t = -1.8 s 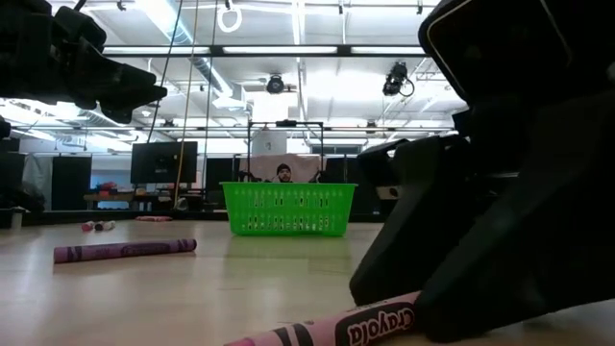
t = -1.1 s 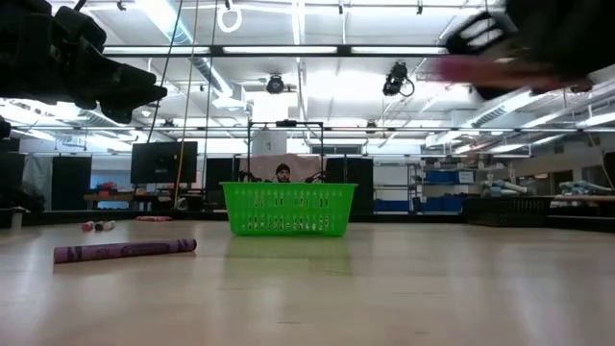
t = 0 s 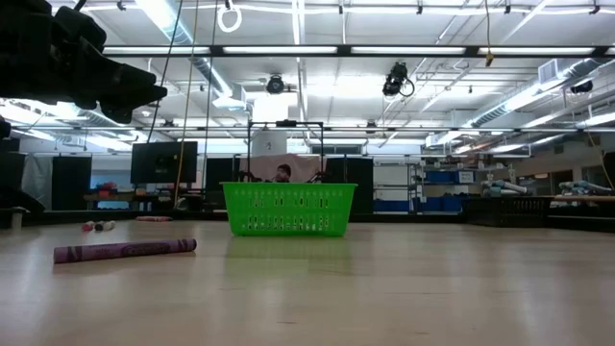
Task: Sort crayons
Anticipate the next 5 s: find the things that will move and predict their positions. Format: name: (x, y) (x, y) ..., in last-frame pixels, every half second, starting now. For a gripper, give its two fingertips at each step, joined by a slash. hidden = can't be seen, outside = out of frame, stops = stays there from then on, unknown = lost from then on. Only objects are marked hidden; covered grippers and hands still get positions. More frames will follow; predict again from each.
purple crayon: (125, 251) (125, 251) (125, 251) (125, 251) (142, 234) (229, 150) (381, 99) (487, 153) hidden hidden hidden
robot's right gripper: outside outside (196, 75)/(191, 105) (138, 237)/(141, 235) (161, 265)/(161, 260) (223, 202)/(222, 202) (400, 78)/(400, 79) (513, 159)/(516, 159) (493, 180)/(495, 180) (483, 194)/(495, 193) (403, 119)/(411, 124)

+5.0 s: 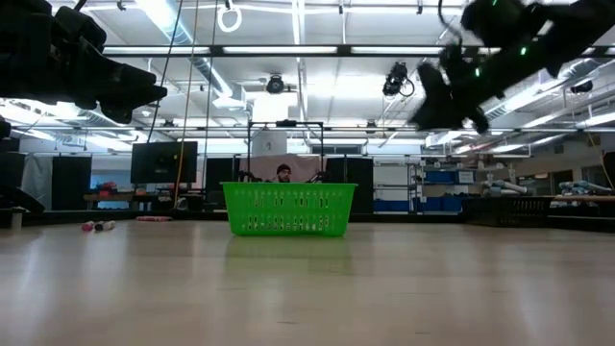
robot's left gripper: (166, 92)/(154, 80) (165, 92)/(154, 80) (166, 68)/(155, 56) (152, 8)/outside (161, 24)/(156, 5) (183, 92)/(190, 78) (165, 115)/(175, 105) (107, 191)/(126, 189) (116, 213)/(137, 211) (117, 223)/(138, 220) (127, 221)/(145, 218)
robot's right gripper: (403, 119)/(411, 124) (389, 44)/(385, 57) (380, 34)/(379, 45) (372, 2)/(371, 17) outside outside outside outside outside outside outside

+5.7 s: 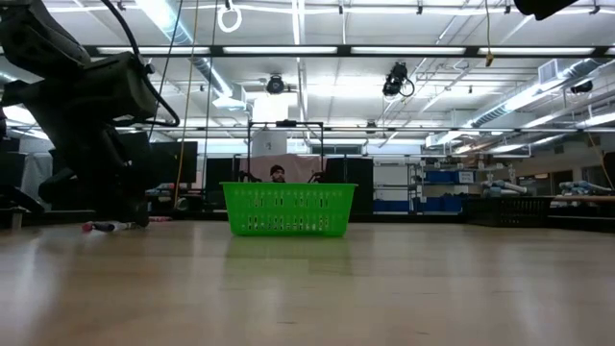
white crayon: (125, 225) (169, 188) (214, 150) (240, 128) hidden hidden hidden hidden hidden hidden hidden
dark violet crayon: (101, 227) (100, 227) (99, 227) (99, 227) (99, 227) (99, 227) (99, 227) (99, 227) (99, 227) (102, 225) (118, 180)
reddish pink crayon: (87, 227) (87, 227) (87, 227) (87, 227) (87, 227) (87, 227) (87, 227) (87, 227) (87, 227) (62, 227) (28, 228)
robot's left gripper: (130, 230)/(141, 229) (140, 224)/(145, 224) (176, 198)/(179, 198) (282, 128)/(284, 127) (287, 202)/(287, 202) (291, 159)/(292, 159) (108, 143)/(89, 143) (124, 203)/(97, 208) (117, 222)/(92, 225) (107, 231)/(98, 232) (145, 179)/(142, 180)

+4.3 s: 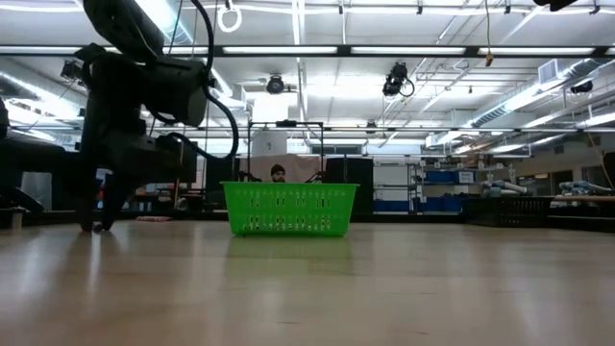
dark violet crayon: (98, 228) (108, 220) (133, 120) (206, 2) hidden hidden hidden hidden hidden (369, 81) (463, 156)
reddish pink crayon: (86, 227) (28, 228) hidden hidden hidden hidden hidden hidden hidden hidden hidden
robot's left gripper: (108, 229)/(91, 231) (129, 216)/(126, 217) (157, 92)/(155, 91) outside outside outside outside outside outside (168, 15)/outside (162, 34)/(128, 7)
robot's right gripper: outside outside outside outside outside outside outside outside outside (374, 108)/(377, 108) (477, 175)/(479, 173)

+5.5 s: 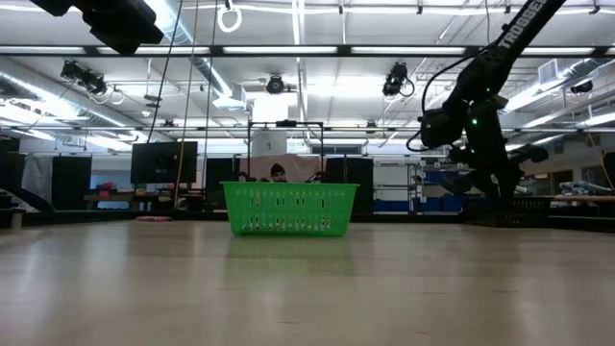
reddish pink crayon: hidden hidden hidden hidden hidden hidden (19, 230) (19, 230) (19, 230) (26, 230) (110, 111)
robot's left gripper: (160, 37)/(128, 9) (48, 155)/(10, 144) outside outside outside outside (60, 172)/(59, 171) (33, 206)/(13, 208) (29, 231)/(2, 234) (22, 235)/(19, 235) (77, 177)/(71, 177)
robot's right gripper: (497, 208)/(505, 205) (404, 142)/(420, 144) (327, 64)/(342, 74) (326, 45)/(340, 57) (325, 45)/(339, 56) (326, 36)/(340, 48) (331, 4)/(344, 20) (331, 4)/(344, 20) stops

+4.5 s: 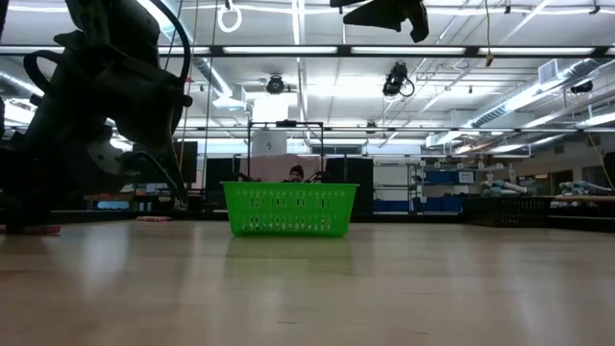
reddish pink crayon: (26, 230) (110, 111) (183, 24) (217, 2) hidden hidden hidden hidden hidden hidden hidden
robot's left gripper: (22, 235)/(19, 235) (77, 177)/(71, 177) outside outside outside outside (144, 77)/(124, 66) (129, 100)/(108, 90) (135, 100)/(115, 92) (85, 93)/(49, 71) outside
robot's right gripper: (331, 4)/(344, 19) outside/(341, 16) outside outside outside outside (414, 36)/(415, 42) outside outside outside (322, 5)/(328, 10)

